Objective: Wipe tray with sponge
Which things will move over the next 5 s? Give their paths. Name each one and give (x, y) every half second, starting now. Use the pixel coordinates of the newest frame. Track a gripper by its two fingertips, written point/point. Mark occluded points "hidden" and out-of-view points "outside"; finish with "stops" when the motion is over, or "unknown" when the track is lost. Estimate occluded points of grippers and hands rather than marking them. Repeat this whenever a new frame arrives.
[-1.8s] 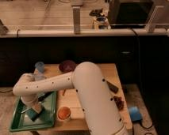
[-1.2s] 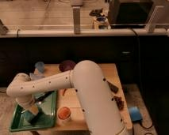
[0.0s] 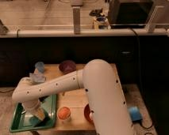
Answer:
teal sponge: (39, 119) (43, 117) (45, 113) (43, 111) (39, 111) (38, 113) (34, 118) (35, 120) (41, 118) (42, 115) (42, 112)
robot's right gripper: (34, 116)/(33, 116) (41, 115)/(40, 114) (42, 110)/(41, 109) (40, 108)/(39, 107) (35, 108)/(34, 108) (34, 109)/(33, 109) (28, 117)/(27, 116) (31, 116)/(30, 116) (35, 115)/(34, 115) (43, 112)/(42, 111) (42, 107)/(41, 107)

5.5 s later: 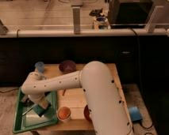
teal sponge: (41, 108) (34, 112) (32, 117) (34, 119) stops
robot's right gripper: (38, 105)/(37, 105) (30, 107)/(29, 107) (26, 113)/(25, 113) (30, 116)/(28, 116) stops

